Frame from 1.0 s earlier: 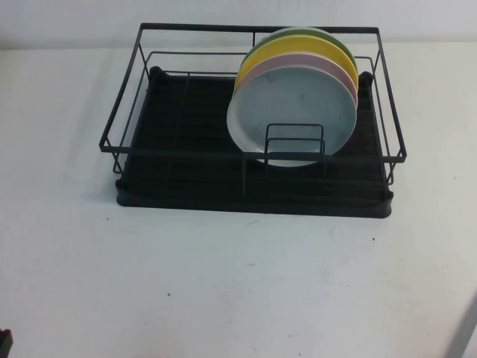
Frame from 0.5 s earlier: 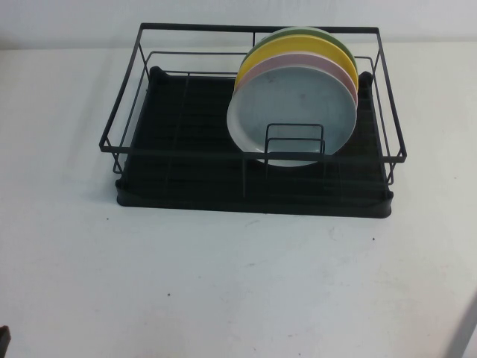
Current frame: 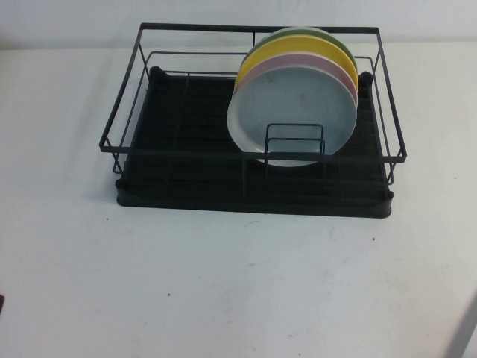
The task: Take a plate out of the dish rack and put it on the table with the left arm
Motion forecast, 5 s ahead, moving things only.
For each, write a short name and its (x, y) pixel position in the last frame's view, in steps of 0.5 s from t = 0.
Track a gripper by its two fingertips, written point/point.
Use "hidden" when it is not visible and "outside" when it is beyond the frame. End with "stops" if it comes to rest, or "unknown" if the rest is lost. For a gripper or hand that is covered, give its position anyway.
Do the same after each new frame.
grey-blue plate: (291, 116) (291, 116) (291, 116) (291, 116) (291, 116) (292, 116) (295, 116) (298, 115) (305, 137) (319, 194) (333, 251)
robot's left gripper: outside (11, 302)/(11, 302) (39, 205)/(39, 205) (122, 112)/(129, 128) (226, 63)/(247, 105) (264, 42)/(285, 76) (274, 61)/(292, 93) (279, 75)/(292, 98) (285, 63)/(289, 69) outside (293, 209)/(297, 209)

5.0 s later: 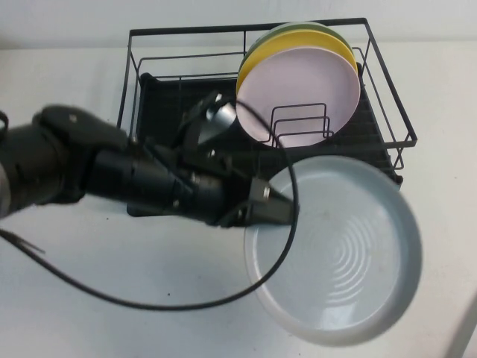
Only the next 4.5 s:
grey-blue plate: (333, 251) (268, 271) (244, 268) (245, 272) stops
robot's left gripper: (293, 209)/(297, 209) (228, 253)/(233, 252) (190, 256)/(210, 256) (147, 220)/(153, 222) (82, 231)/(83, 231) (61, 238)/(61, 238) (12, 301)/(12, 301) (9, 341)/(9, 341) (10, 341)/(10, 342) outside

